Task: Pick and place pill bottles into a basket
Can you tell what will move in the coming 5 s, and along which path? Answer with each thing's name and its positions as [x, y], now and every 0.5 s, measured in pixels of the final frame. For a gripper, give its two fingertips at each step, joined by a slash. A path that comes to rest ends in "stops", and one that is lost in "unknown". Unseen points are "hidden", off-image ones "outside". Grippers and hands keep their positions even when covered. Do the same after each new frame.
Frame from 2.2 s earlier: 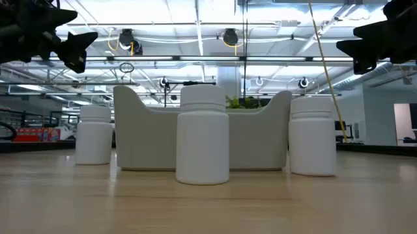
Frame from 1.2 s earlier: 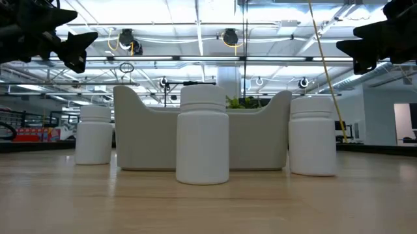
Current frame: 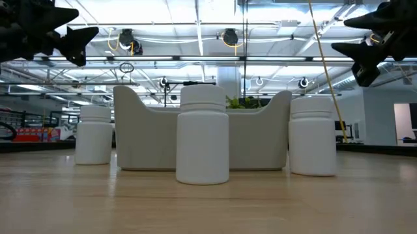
robot's left gripper: [97, 29]/[77, 12] [97, 12]/outside [95, 3]/outside [95, 4]/outside [96, 5]/outside [97, 7]/outside [97, 7]/outside [97, 8]/outside [97, 8]/outside [98, 9]/outside [99, 12]/outside
robot's right gripper: [348, 40]/[337, 59] [322, 43]/[316, 59] [257, 43]/[263, 52] [267, 86]/[282, 89] [274, 109]/[290, 111] [268, 121]/[283, 125] [270, 127]/[285, 130] [275, 130]/[286, 132] [278, 130]/[285, 132] [275, 120]/[282, 122] [253, 79]/[260, 84]

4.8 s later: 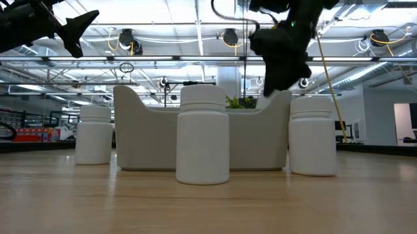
white pill bottle: [265, 111] [230, 56] [209, 52] [221, 92] [237, 128] [239, 136] stops
robot's left gripper: [99, 11]/outside [99, 12]/outside [100, 14]/outside [100, 14]/outside [100, 14]/outside [100, 14]/outside [100, 15]/outside [102, 20]/outside stops
robot's right gripper: [267, 97]/[274, 101] [234, 44]/[240, 54] [209, 36]/[216, 47] [224, 83]/[231, 87] [239, 118]/[246, 120] [238, 127]/[245, 129] [236, 119]/[246, 123] [237, 69]/[246, 81] [261, 28]/[269, 53] [287, 43]/[296, 66] [297, 77]/[306, 91]

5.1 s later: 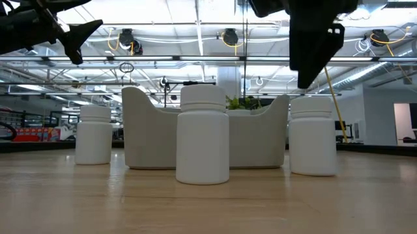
white pill bottle: [313, 136] [313, 136] [313, 136] [312, 135] [302, 94] [283, 56] [244, 46] [233, 75] [233, 107] [236, 112] [239, 126]
robot's left gripper: [103, 21]/outside [103, 21]/outside [103, 21]/outside [103, 21]/outside [103, 22]/outside [103, 23]/[92, 1] [104, 24]/[93, 2] [105, 27]/[95, 6] stops
robot's right gripper: [296, 82]/[306, 95] [310, 122]/[318, 132] [301, 117]/[309, 129] [306, 120]/[310, 127] [306, 100]/[310, 110] [281, 23]/[285, 45] [243, 31]/[249, 47] [236, 71]/[242, 79] [236, 95]/[243, 98] [242, 109]/[250, 111] [240, 127]/[248, 130]

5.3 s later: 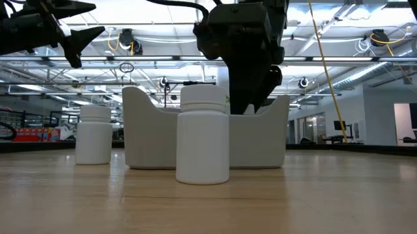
white pill bottle: [203, 135] [203, 135] [203, 135] [203, 135] [203, 135] [203, 135] [204, 135] [201, 112] [197, 75] [193, 38] [196, 56]
robot's left gripper: [105, 27]/[95, 6] [105, 28]/[95, 6] [105, 29]/[96, 8] [106, 33]/[99, 13] [107, 34]/[99, 14] [107, 35]/[99, 15] [107, 36]/[100, 16] stops
robot's right gripper: [238, 127]/[247, 130] [232, 91]/[245, 102] [166, 17]/[177, 41] [183, 29]/[196, 56] [192, 54]/[203, 74] [189, 92]/[201, 103] [189, 102]/[201, 113] [198, 122]/[206, 127] [182, 108]/[191, 117] [183, 19]/[190, 39] [193, 52]/[200, 59]

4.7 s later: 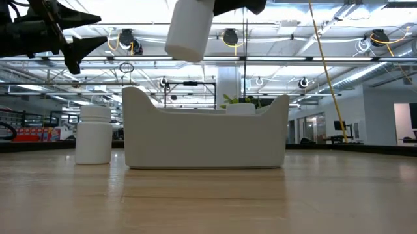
white pill bottle: [191, 23] [199, 79] [206, 126] [207, 136] stops
robot's left gripper: [107, 38]/[101, 18] [108, 39]/[101, 19] [108, 38]/[101, 19] [108, 40]/[102, 21] [108, 41]/[102, 21] [107, 36]/[98, 15] [109, 41]/[100, 18] [136, 48]/[138, 32] [113, 71]/[108, 58] [98, 101]/[88, 96] [102, 108]/[95, 101]
robot's right gripper: [191, 10]/[198, 26] [197, 77]/[204, 82] [207, 116]/[213, 119] [205, 128]/[211, 130] [202, 127]/[210, 130] [200, 53]/[206, 69] outside outside outside outside outside

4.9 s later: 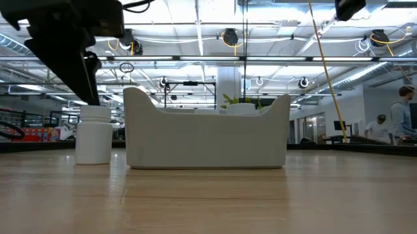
white pill bottle: [207, 136] [207, 136] [207, 136] [207, 136] [212, 136] [219, 136] [225, 136] stops
white pill bottle: [94, 135] [94, 135] [120, 146] stops
grey plastic basket: [207, 133] [207, 133] [207, 133] [207, 133] [213, 133] [223, 134] [232, 134] stops
robot's left gripper: [99, 108]/[91, 101] [105, 111]/[99, 104] [100, 126]/[93, 121] [114, 116]/[109, 117] [118, 123]/[129, 116] [99, 169]/[113, 169] [90, 149]/[96, 147] [98, 131]/[102, 127] [103, 134]/[112, 130] [96, 160]/[103, 164] [108, 157]/[103, 163]

